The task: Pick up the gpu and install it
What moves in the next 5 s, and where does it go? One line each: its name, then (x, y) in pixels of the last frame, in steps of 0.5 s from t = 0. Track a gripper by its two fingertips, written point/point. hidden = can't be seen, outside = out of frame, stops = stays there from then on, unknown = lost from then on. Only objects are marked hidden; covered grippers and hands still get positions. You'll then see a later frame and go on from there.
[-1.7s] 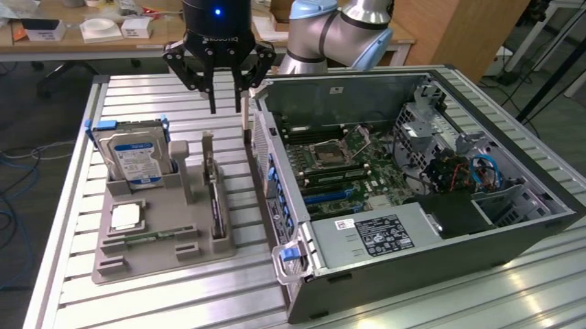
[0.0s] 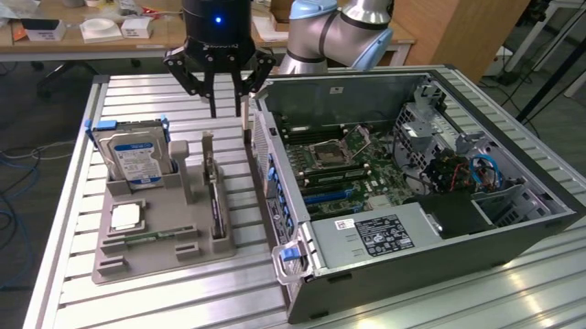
gripper: (236, 115)/(215, 116) (236, 118)/(215, 119) (236, 121)/(215, 122) (236, 122)/(215, 123) (236, 123)/(215, 124) (235, 123)/(214, 125) (234, 125)/(213, 126) (233, 126)/(211, 127) stops

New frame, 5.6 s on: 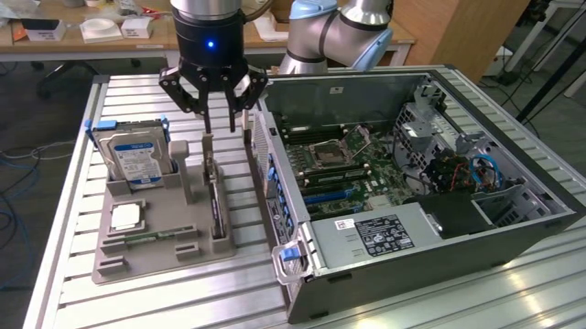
gripper: (231, 130)/(210, 131) (231, 131)/(210, 132) (231, 132)/(210, 133) (231, 134)/(210, 135) (231, 135)/(210, 136) (231, 136)/(210, 137) (231, 137)/(210, 138) (231, 138)/(211, 139) (230, 143)/(210, 144) stops

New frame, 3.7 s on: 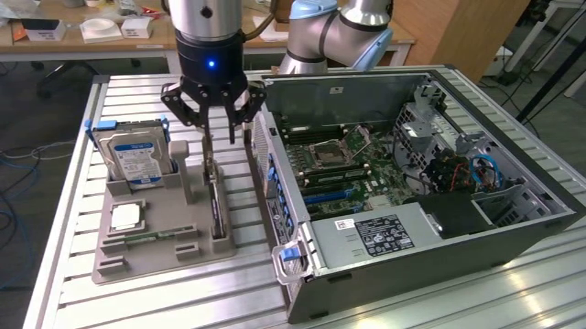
gripper: (231, 141)/(210, 142) (230, 143)/(209, 145) (229, 145)/(208, 147) (228, 147)/(208, 149) (228, 149)/(207, 151) (228, 151)/(207, 152) (227, 152)/(207, 154) (227, 153)/(206, 155) (226, 155)/(206, 156) stops

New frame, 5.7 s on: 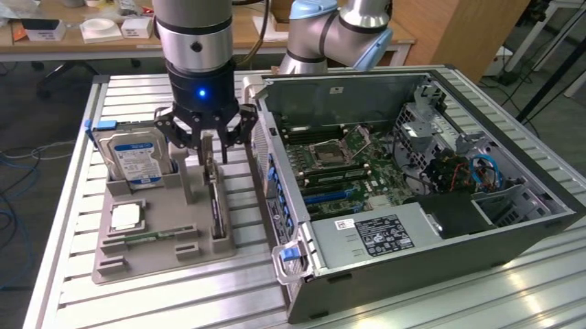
gripper: (224, 161)/(203, 162) (223, 163)/(202, 164) (222, 165)/(201, 166) (221, 167)/(201, 168) (221, 168)/(200, 170) (221, 169)/(200, 170) (221, 169)/(200, 170) (221, 170)/(201, 171) stops

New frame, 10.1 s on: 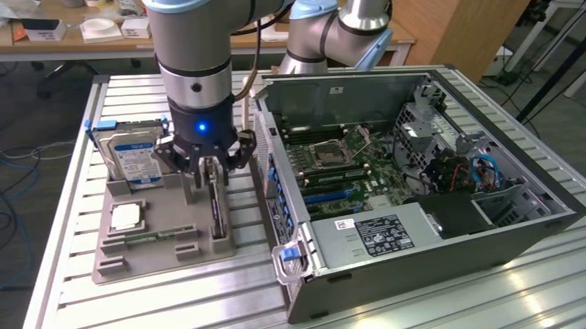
gripper: (225, 183)/(200, 185) (225, 183)/(200, 186) (225, 184)/(200, 187) (225, 186)/(200, 188) (225, 188)/(201, 191) (225, 191)/(201, 193) (226, 194)/(201, 196) (226, 196)/(202, 198) (226, 198)/(202, 200) stops

